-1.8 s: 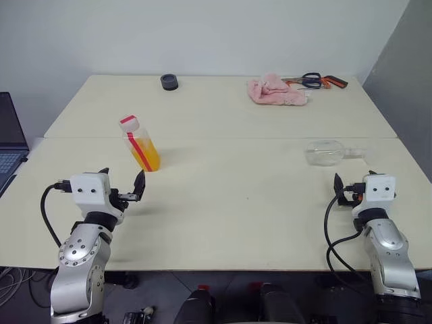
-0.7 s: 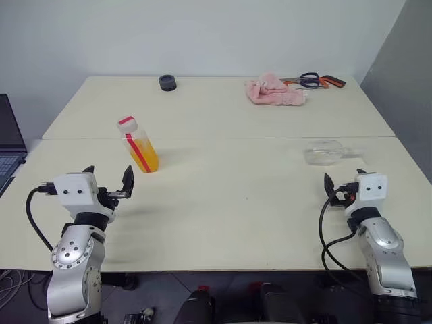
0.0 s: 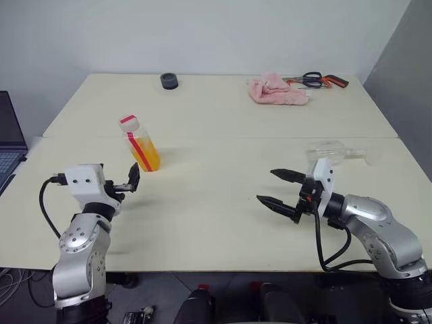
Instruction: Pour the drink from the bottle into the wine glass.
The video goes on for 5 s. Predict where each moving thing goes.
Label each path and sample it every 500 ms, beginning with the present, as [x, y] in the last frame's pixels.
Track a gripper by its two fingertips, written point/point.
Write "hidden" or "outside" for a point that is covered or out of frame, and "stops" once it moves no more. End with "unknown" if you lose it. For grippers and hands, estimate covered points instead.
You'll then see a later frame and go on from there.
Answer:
clear bottle of orange drink: [142, 146] [142, 146] [141, 146] [144, 145] [166, 147] [207, 158] [241, 172] [248, 173] stops
white bottle cap with red stripe: [129, 124] [129, 124] [129, 122] [132, 122] [156, 123] [202, 134] [242, 148] [250, 150] stops
left gripper: [102, 163]/[137, 162] [117, 146]/[150, 146] [126, 137]/[155, 137] [129, 135]/[152, 135] [151, 135]/[171, 137] [198, 145]/[214, 152] [237, 156]/[248, 170] [244, 158]/[255, 173] stops
right gripper: [257, 196]/[270, 171] [253, 190]/[266, 166] [251, 186]/[265, 162] [251, 185]/[265, 161] [253, 182]/[267, 157] [249, 172]/[266, 148] [239, 161]/[259, 137] [233, 154]/[251, 134] [232, 154]/[241, 139] [233, 157]/[241, 136] [233, 155]/[253, 130]

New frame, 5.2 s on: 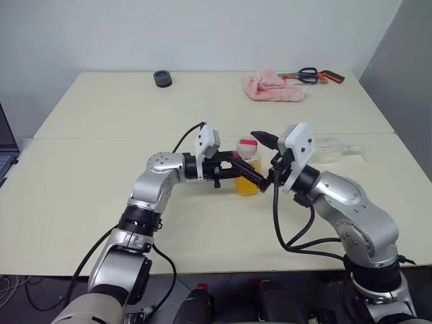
white bottle cap with red stripe: [247, 146] [246, 147] [246, 147] [239, 147] [241, 148] [242, 151] [243, 152] [242, 152] stops
left gripper: [243, 155]/[254, 170] [242, 155]/[253, 170] [242, 155]/[253, 170] [240, 155]/[251, 171] [241, 156]/[252, 171] [240, 158]/[249, 174] [241, 159]/[250, 175] [240, 160]/[250, 176] stops
right gripper: [227, 157]/[250, 132] [225, 155]/[249, 132] [232, 146]/[246, 134] [227, 154]/[232, 136] [235, 166]/[246, 134] [234, 154]/[257, 129] [225, 160]/[249, 135] [227, 160]/[245, 137] [229, 159]/[241, 139] [232, 162]/[243, 136] [230, 159]/[246, 133]

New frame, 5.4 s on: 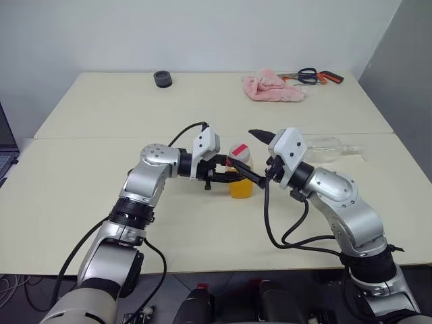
right gripper: [227, 157]/[248, 131] [231, 158]/[252, 133] [233, 161]/[254, 136] [229, 166]/[249, 139] [223, 159]/[243, 132] [223, 160]/[240, 140] [224, 156]/[236, 140] [227, 167]/[233, 140] [227, 157]/[243, 131] [227, 156]/[245, 131] [229, 157]/[248, 132]

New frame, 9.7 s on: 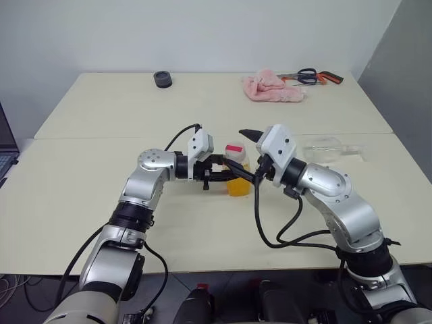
white bottle cap with red stripe: [235, 151] [235, 151] [235, 150] [235, 151] [234, 152] [234, 153] [233, 152] [236, 150] [244, 146] [280, 159] [303, 183]
right gripper: [222, 158]/[238, 131] [223, 155]/[240, 130] [227, 157]/[246, 132] [231, 158]/[249, 134] [234, 161]/[251, 137] [228, 164]/[245, 139] [223, 158]/[237, 137] [227, 152]/[236, 138] [235, 149]/[244, 135] [271, 159]/[281, 149] [295, 182]/[306, 176]

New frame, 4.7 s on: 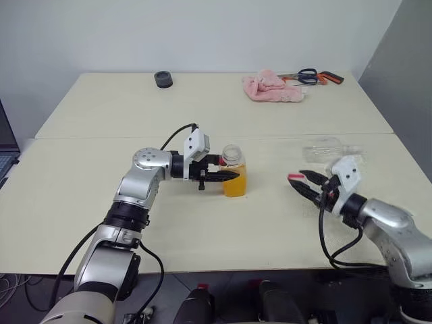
clear bottle of orange drink: [234, 171] [234, 171] [234, 171] [230, 167] [208, 152] [177, 136] [159, 130] [154, 128] stops
white bottle cap with red stripe: [296, 179] [308, 186] [316, 190] [317, 190] hidden hidden hidden hidden hidden hidden hidden
left gripper: [229, 159]/[240, 175] [229, 159]/[240, 175] [229, 159]/[240, 175] [226, 155]/[237, 169] [203, 140]/[215, 152] [168, 126]/[184, 132] [147, 122]/[166, 124] [134, 126]/[162, 128] [131, 127]/[162, 129] [131, 132]/[162, 134] [168, 144]/[191, 157]
right gripper: [288, 178]/[299, 171] [300, 185]/[311, 179] [308, 191]/[331, 183] [301, 189]/[323, 173] [256, 182]/[272, 157] [216, 176]/[230, 149] [202, 173]/[217, 145] [195, 170]/[211, 142] [195, 170]/[211, 143] [202, 173]/[218, 147] [248, 178]/[266, 152]

